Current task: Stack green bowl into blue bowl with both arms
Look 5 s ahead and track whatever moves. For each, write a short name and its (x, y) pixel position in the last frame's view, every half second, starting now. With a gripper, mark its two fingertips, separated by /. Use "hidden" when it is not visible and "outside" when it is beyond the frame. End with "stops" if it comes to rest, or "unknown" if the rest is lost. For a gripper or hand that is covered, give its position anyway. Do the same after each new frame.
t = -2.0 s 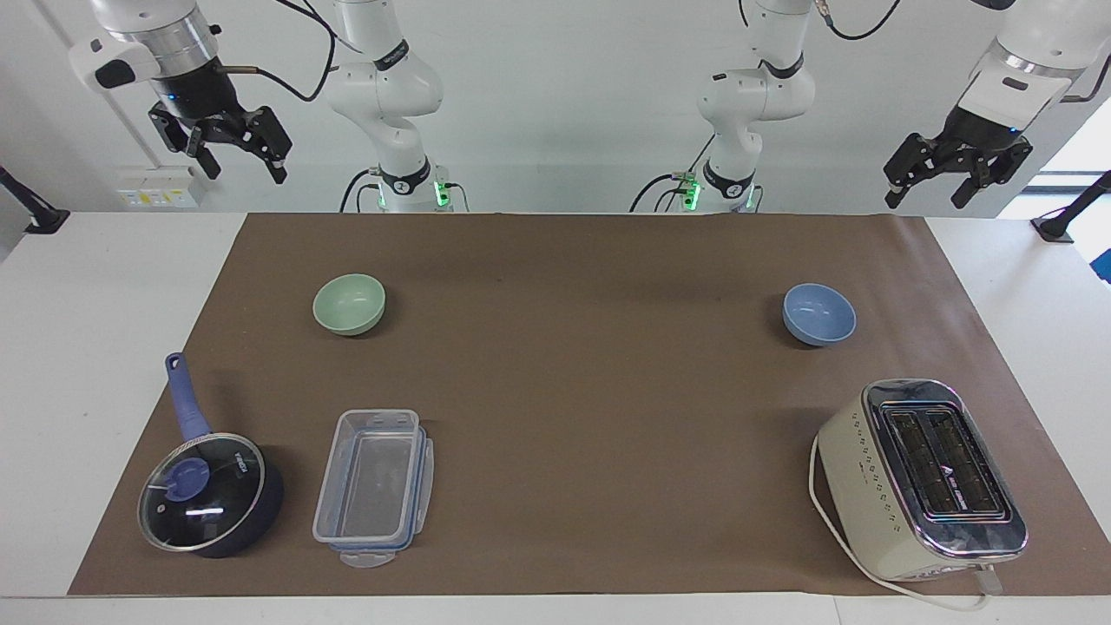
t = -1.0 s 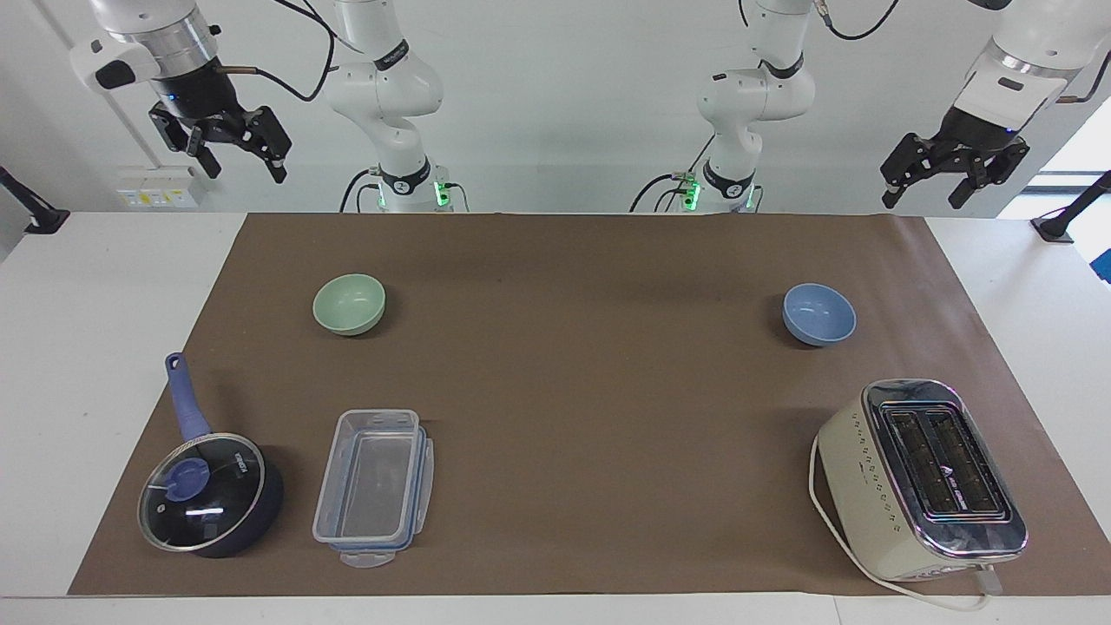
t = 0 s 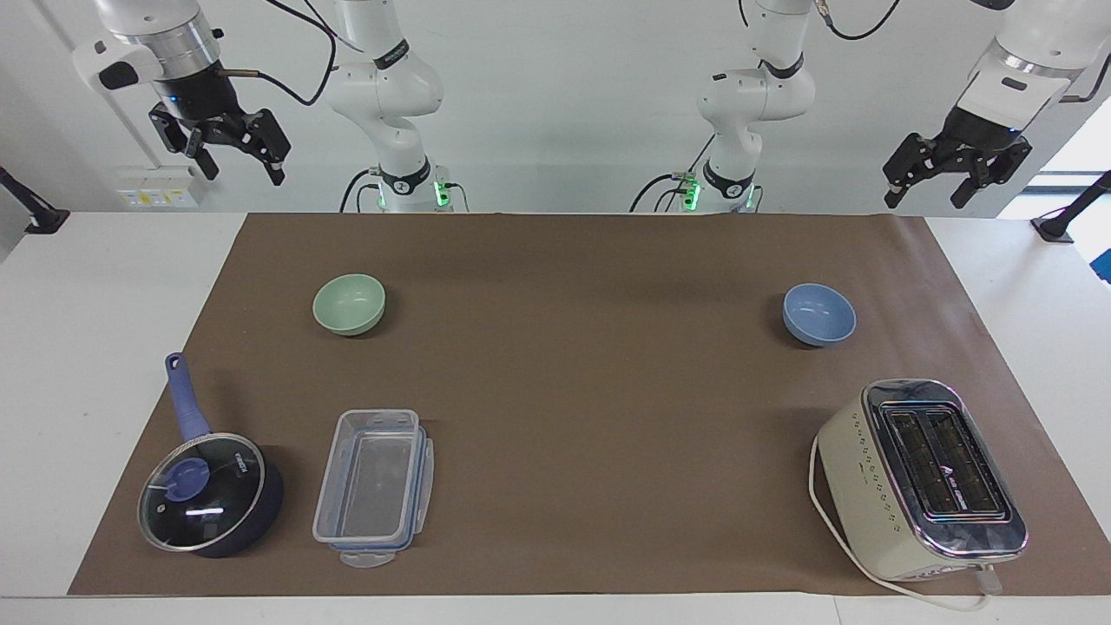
robot's left gripper: (894, 204)/(955, 203) (894, 204)/(956, 203) (894, 204)/(956, 203) (894, 204)/(956, 203) (892, 204)/(954, 204) (892, 204)/(954, 204) (892, 204)/(954, 204) (892, 204)/(954, 204) (892, 203)/(955, 205) (886, 206)/(947, 212) (880, 230)/(934, 241)

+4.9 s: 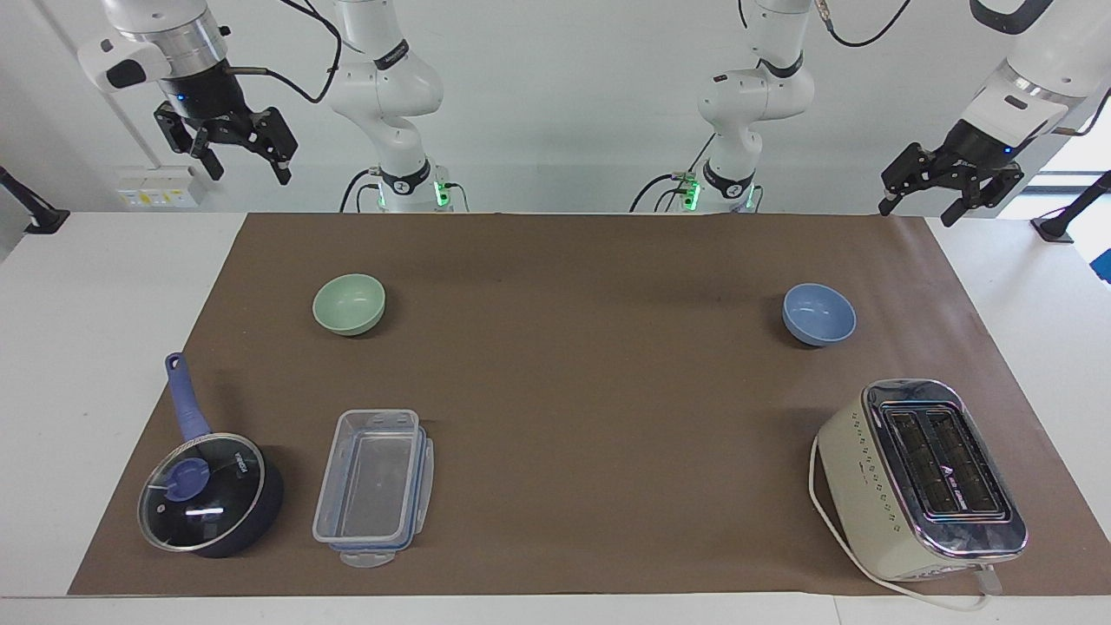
blue bowl: (819, 314) (819, 314) (819, 314) (819, 314) (819, 314) (819, 310) (810, 292) (756, 296) (666, 301) (602, 308) (587, 319)
robot's left gripper: (884, 222)/(939, 233) (867, 259)/(915, 271) (853, 295)/(896, 306) (835, 320)/(869, 327) (840, 324)/(842, 324) (850, 321)/(851, 321) (840, 304)/(841, 305) (737, 308)/(739, 308) (643, 309)/(645, 310) (611, 321)/(613, 321) (606, 323)/(619, 323)
robot's right gripper: (222, 177)/(285, 182) (222, 177)/(285, 181) (227, 180)/(289, 185) (242, 211)/(302, 214) (244, 216)/(304, 219) (246, 217)/(305, 220) (256, 236)/(313, 239) (279, 280)/(332, 280) (280, 299)/(329, 295) (295, 305)/(341, 300) (306, 308)/(335, 305)

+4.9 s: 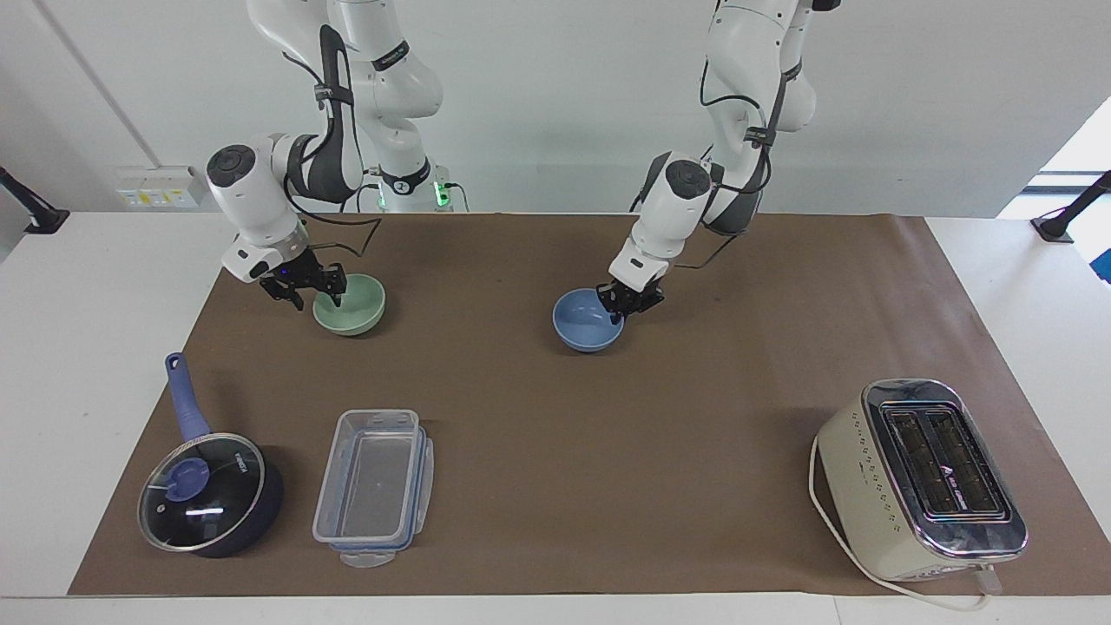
green bowl: (349, 304) (349, 304) (345, 306) (335, 268) (388, 255) (460, 259) (539, 282) (584, 299) (594, 307) stops
robot's left gripper: (610, 323)/(615, 323) (601, 311)/(641, 311) (664, 300)/(710, 300) (745, 271)/(796, 274) (849, 233)/(907, 239) (872, 219)/(930, 224) stops
robot's right gripper: (301, 307)/(340, 303) (318, 310)/(321, 309) (310, 308)/(312, 308) (300, 277)/(303, 277) (343, 261)/(345, 261) (435, 265)/(437, 265) (522, 290)/(524, 290) (548, 303)/(550, 302) (560, 310)/(562, 310) stops

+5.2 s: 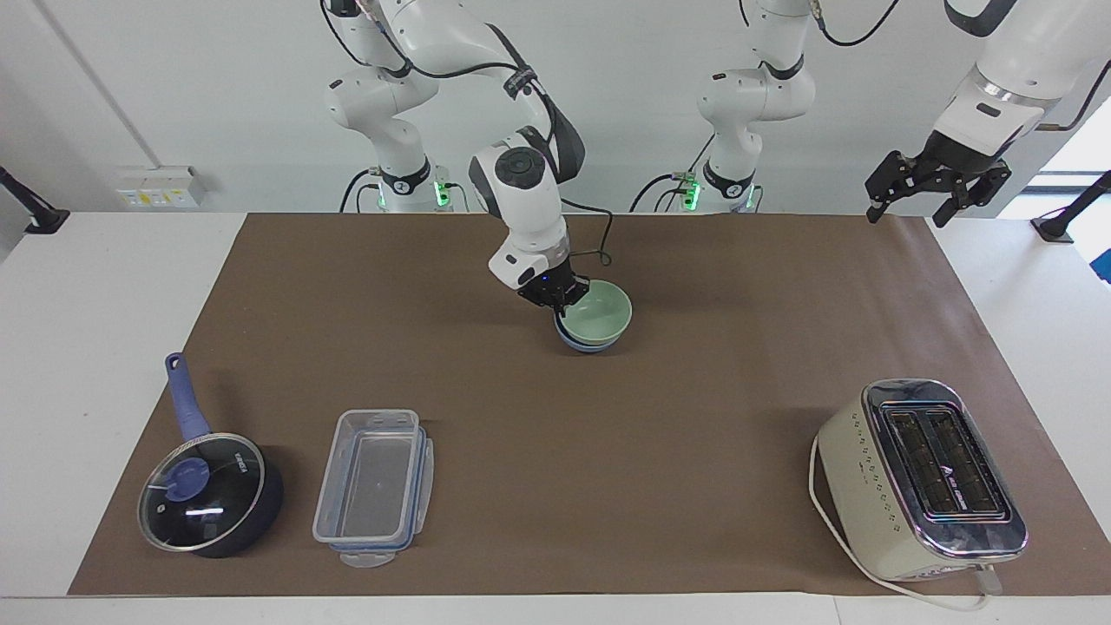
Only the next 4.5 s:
robot's right gripper: (559, 314)/(561, 314) (553, 315)/(564, 314) (524, 318)/(570, 317) (456, 312)/(507, 313) (367, 280)/(422, 283) (275, 249)/(330, 255) (229, 197)/(287, 204) (223, 177)/(284, 185) (237, 178)/(297, 186) (237, 181)/(298, 187)

